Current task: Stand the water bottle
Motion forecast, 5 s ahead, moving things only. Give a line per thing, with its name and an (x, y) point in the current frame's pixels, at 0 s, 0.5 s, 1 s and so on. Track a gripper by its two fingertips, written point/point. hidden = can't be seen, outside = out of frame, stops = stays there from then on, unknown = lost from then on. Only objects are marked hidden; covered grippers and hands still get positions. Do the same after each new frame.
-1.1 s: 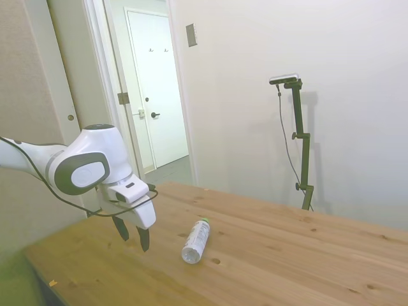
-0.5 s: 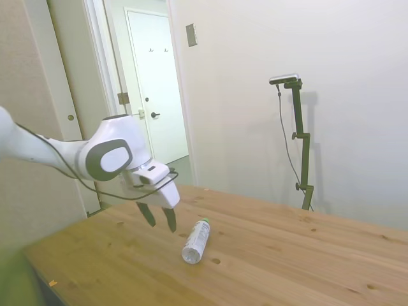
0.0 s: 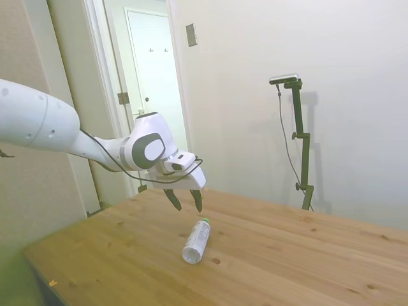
water bottle with green cap: (196, 242) (196, 242) (196, 242) (194, 241) (191, 240) (189, 228) (196, 205) (218, 201) (225, 202) (231, 204) (237, 206)
robot gripper: (180, 210)/(200, 212) (193, 222)/(212, 224) (197, 224)/(216, 226) (201, 223)/(215, 226) (204, 223)/(214, 226) (204, 209)/(210, 213) (205, 183)/(209, 185) (224, 177)/(226, 179) (230, 177)/(233, 181) (236, 177)/(240, 183) (240, 177)/(246, 185)

